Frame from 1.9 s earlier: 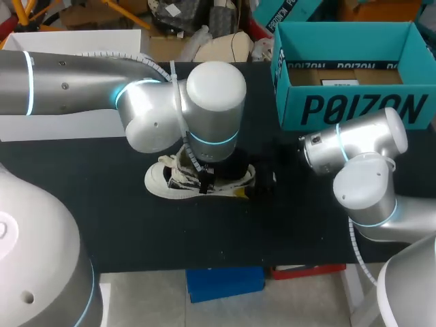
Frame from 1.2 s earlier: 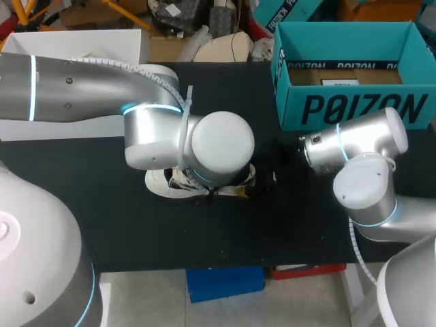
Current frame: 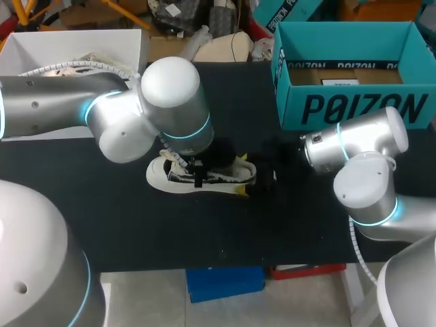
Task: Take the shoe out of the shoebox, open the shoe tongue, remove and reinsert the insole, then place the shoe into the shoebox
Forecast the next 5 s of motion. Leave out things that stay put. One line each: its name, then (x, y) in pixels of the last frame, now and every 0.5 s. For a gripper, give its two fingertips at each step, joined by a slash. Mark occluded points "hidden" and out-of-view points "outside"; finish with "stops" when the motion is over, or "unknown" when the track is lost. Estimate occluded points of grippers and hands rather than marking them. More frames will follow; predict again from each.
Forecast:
blue and white insole: (203, 174) (206, 171) (213, 171) (214, 170) (217, 168) (225, 158) (238, 141) (244, 125) (243, 121) (247, 112) (253, 102)
robot's left gripper: (210, 176)/(209, 178) (211, 169)/(211, 170) (223, 170)/(222, 176) (225, 161)/(222, 179) (239, 158)/(237, 173) (243, 162)/(243, 165) (251, 140)/(251, 144) (261, 113)/(260, 116) (258, 111)/(257, 114) (259, 83)/(259, 86) (261, 73)/(262, 75)

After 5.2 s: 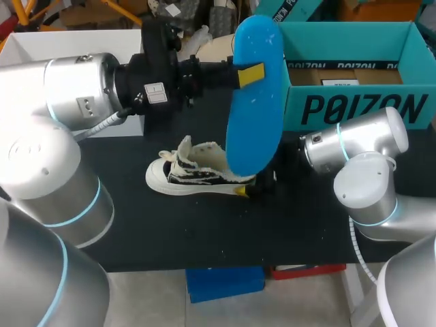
robot's right gripper: (234, 192)/(236, 169) (235, 192)/(236, 168) (241, 195)/(241, 172) (238, 193)/(240, 169) (232, 192)/(233, 168) (229, 193)/(230, 168) (226, 192)/(225, 167) (223, 192)/(222, 166) (229, 192)/(229, 165) (233, 195)/(235, 168) (233, 197)/(235, 170)

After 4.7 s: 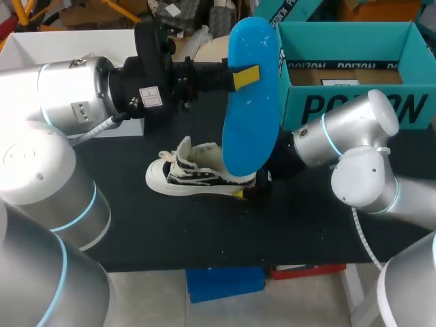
black and cream canvas sneaker: (201, 171) (201, 171) (201, 171) (201, 171) (201, 171) (201, 171) (201, 171) (201, 171) (201, 172) (204, 161) (213, 146)
robot's right gripper: (234, 196)/(235, 169) (233, 198)/(235, 171) (244, 199)/(246, 173) (250, 180)/(250, 154) (231, 167)/(231, 149) (219, 162)/(218, 152) (215, 166)/(214, 158) (211, 164)/(211, 163) (211, 163)/(211, 163) (215, 153)/(215, 153) (228, 142)/(228, 142)

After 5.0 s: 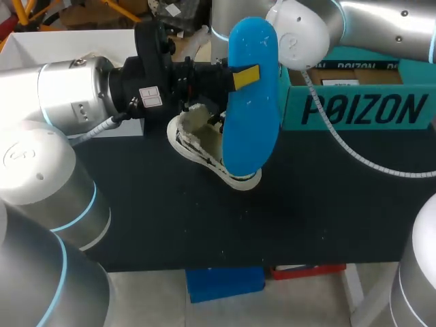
black and cream canvas sneaker: (213, 146) (215, 136) (216, 140) (215, 146) (220, 153) stops
blue and white insole: (252, 98) (252, 98) (252, 98) (252, 98) (252, 98) (252, 98) (252, 98) (252, 98) (252, 98) (253, 99) (255, 110)
robot's left gripper: (257, 68)/(258, 70) (257, 68)/(258, 70) (257, 68)/(258, 70) (257, 68)/(258, 70) (257, 68)/(258, 70) (257, 68)/(258, 70) (257, 68)/(258, 70) (257, 68)/(258, 70) (257, 68)/(258, 70) (257, 68)/(258, 70) (258, 102)/(258, 105)
robot's right gripper: (228, 142)/(228, 142) (230, 139)/(230, 139) (230, 141)/(230, 141) (228, 150)/(228, 150) (224, 152)/(236, 153) (210, 138)/(242, 143) (214, 136)/(245, 143) (216, 123)/(241, 139) (229, 108)/(242, 131) (240, 108)/(242, 131) (242, 111)/(241, 133)

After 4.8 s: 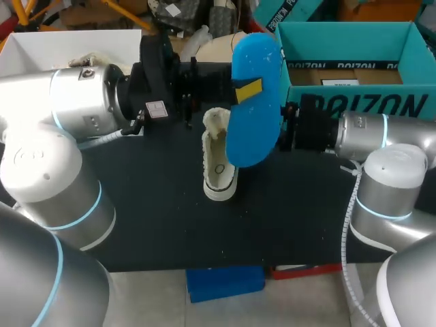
blue and white insole: (255, 100) (254, 126) (254, 151) (249, 167) (241, 175) (232, 190) (224, 192) (223, 181) (221, 166) (218, 152) (217, 143)
robot's left gripper: (260, 79)/(261, 82) (259, 117)/(260, 119) (265, 128)/(265, 131) (244, 168)/(244, 173) (246, 173)/(247, 177) (240, 201)/(240, 205) (233, 209)/(233, 211) (231, 214)/(231, 215) (219, 195)/(219, 197) (223, 168)/(223, 170) (224, 166)/(224, 167)

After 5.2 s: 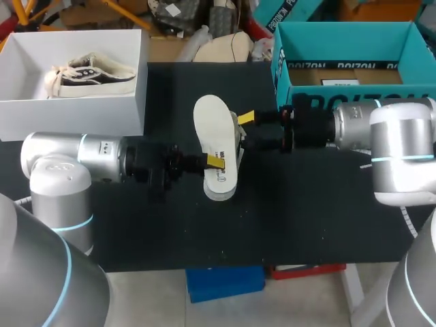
robot's left gripper: (223, 166)/(223, 167) (223, 165)/(223, 167) (223, 165)/(223, 167) (223, 166)/(222, 170) (209, 158)/(195, 168) (207, 157)/(183, 158) (215, 166)/(184, 158) (227, 160)/(189, 159) (234, 157)/(193, 154) (237, 151)/(197, 151) (234, 141)/(194, 142)
robot's right gripper: (237, 123)/(239, 143) (223, 131)/(225, 141) (216, 135)/(217, 138) stops

